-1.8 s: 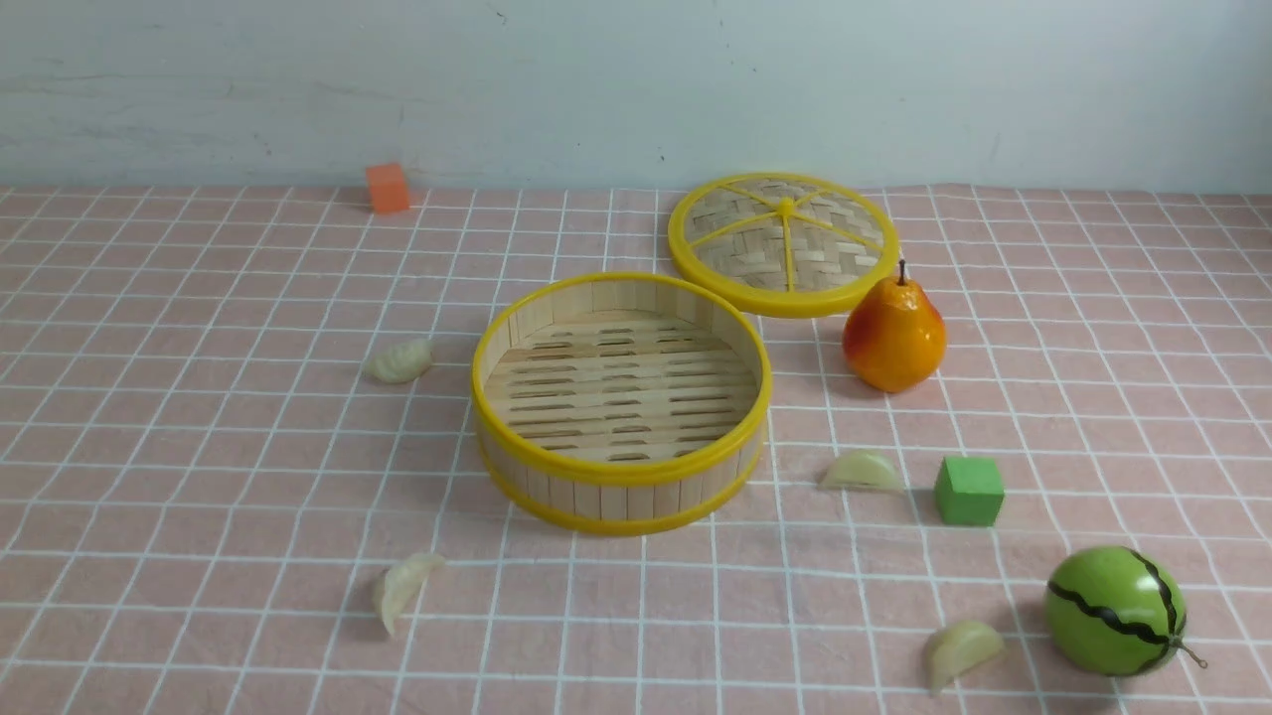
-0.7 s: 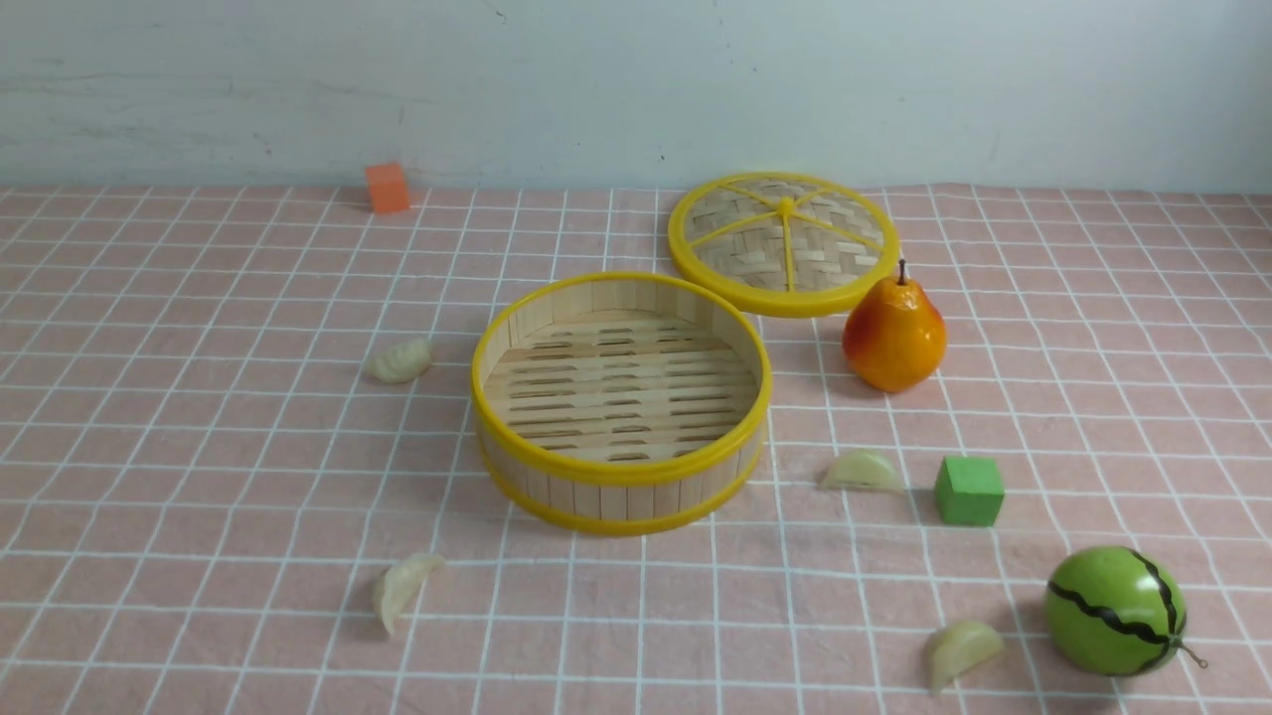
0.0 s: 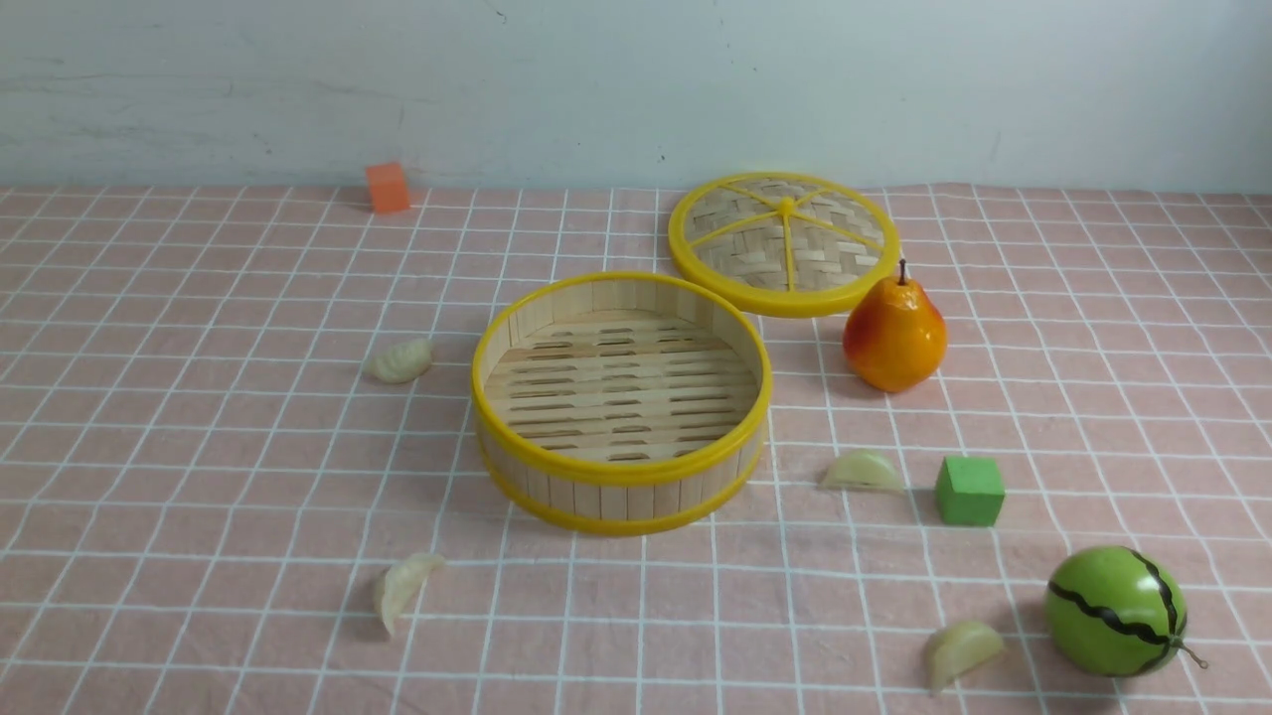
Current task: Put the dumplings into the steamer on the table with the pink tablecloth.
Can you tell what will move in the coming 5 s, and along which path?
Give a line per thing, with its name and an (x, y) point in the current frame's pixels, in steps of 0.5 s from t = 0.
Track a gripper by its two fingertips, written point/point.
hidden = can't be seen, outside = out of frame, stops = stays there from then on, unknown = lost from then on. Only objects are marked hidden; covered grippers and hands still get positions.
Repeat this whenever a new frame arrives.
white dumpling: (400, 362) (400, 362) (400, 362) (400, 362) (383, 370) (372, 375) (471, 366) (570, 357) (570, 357) (570, 357) hidden
white dumpling: (403, 590) (403, 590) (403, 590) (403, 590) (403, 590) (403, 590) (403, 590) (403, 590) (403, 590) (450, 518) (530, 455)
robot's left gripper: outside outside (218, 503)/(218, 503) (410, 286)/(410, 286) (387, 320)/(446, 337) (402, 347)/(417, 349) (606, 304)/(621, 303) (519, 278)/(577, 278) (367, 431)/(427, 436) (410, 576)/(442, 579) (564, 373)/(594, 376)
robot's right gripper: outside outside outside (1145, 694)/(1148, 693) (1127, 663)/(1130, 661) (1124, 655)/(1127, 653) (1117, 648)/(1120, 646) (1106, 651)/(1112, 648) (1095, 655)/(1102, 652) stops

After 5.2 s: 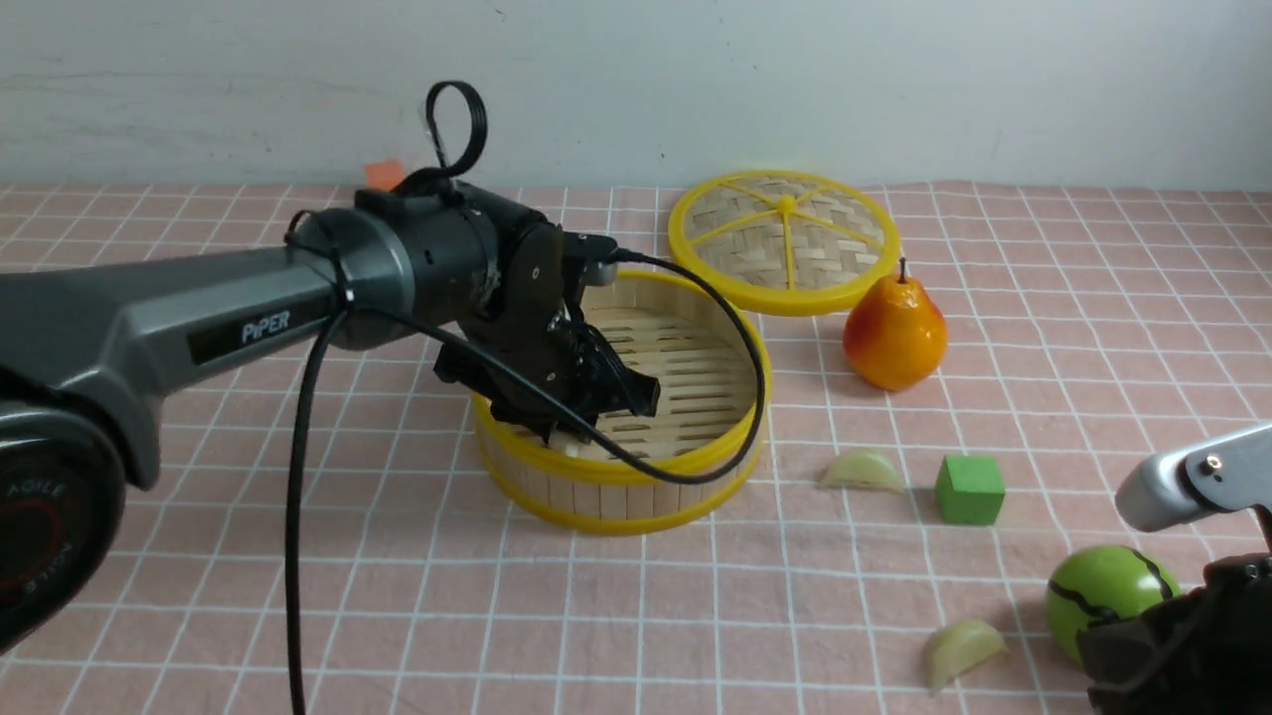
pale green dumpling: (863, 471) (863, 471) (798, 421) (734, 371) (670, 322) (663, 345) (658, 363) stops
pale green dumpling: (962, 651) (962, 651) (962, 651) (962, 651) (962, 651) (962, 651) (962, 652) (963, 655) (945, 678) (929, 698) (932, 695)
robot's left gripper: (571, 424)/(600, 429) (471, 215)/(529, 221) (125, 588)/(125, 588) outside outside outside outside stops
robot's right gripper: (1086, 653)/(1097, 650) (1009, 565)/(1034, 553) (850, 465)/(899, 422) (850, 485)/(870, 463) (651, 311)/(679, 297) (653, 333)/(725, 303) (919, 539)/(984, 513) (928, 644)/(994, 622) (921, 652)/(980, 629) (932, 575)/(935, 573) (909, 677)/(989, 656)

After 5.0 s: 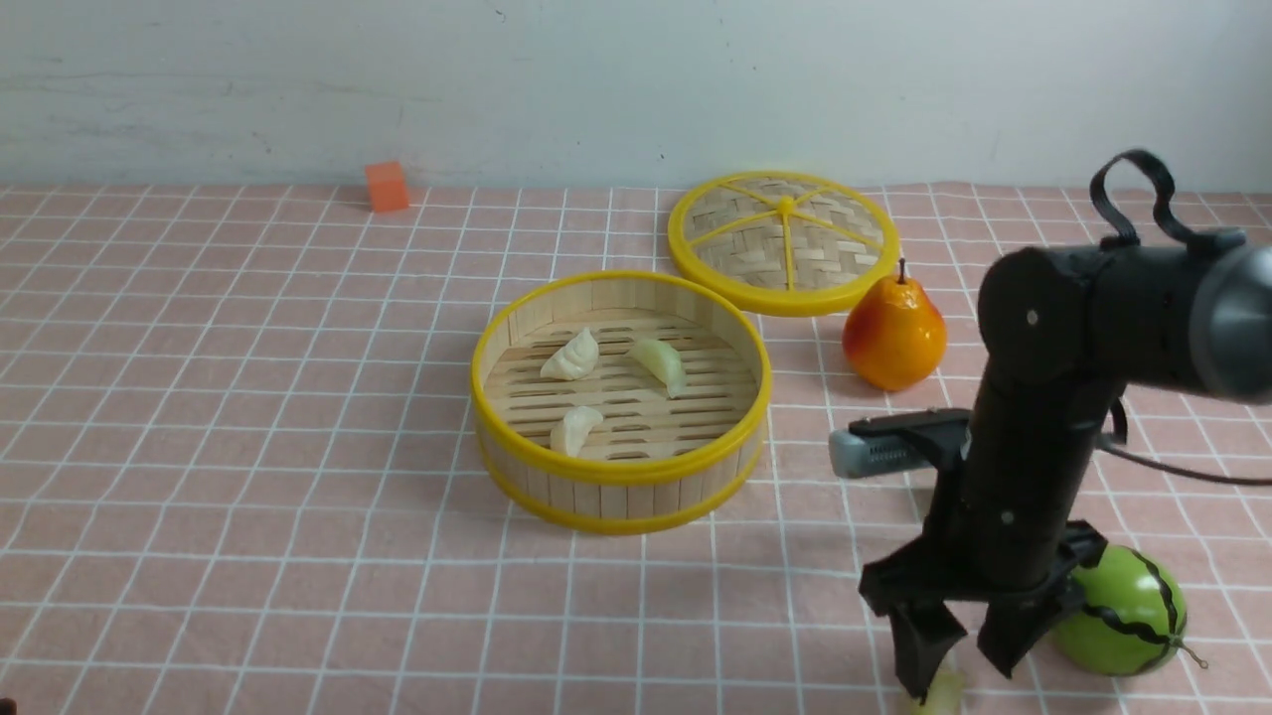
pale green dumpling: (932, 695) (950, 701) (749, 401) (666, 433) (660, 421) stops
robot's right gripper: (909, 677)/(989, 656) (913, 704)/(957, 692) (729, 392)/(761, 383) (636, 419)/(679, 409) (823, 91)/(869, 74) (1079, 395)/(1079, 395) (1105, 663)/(1106, 663) (1245, 629)/(1248, 627) outside outside outside

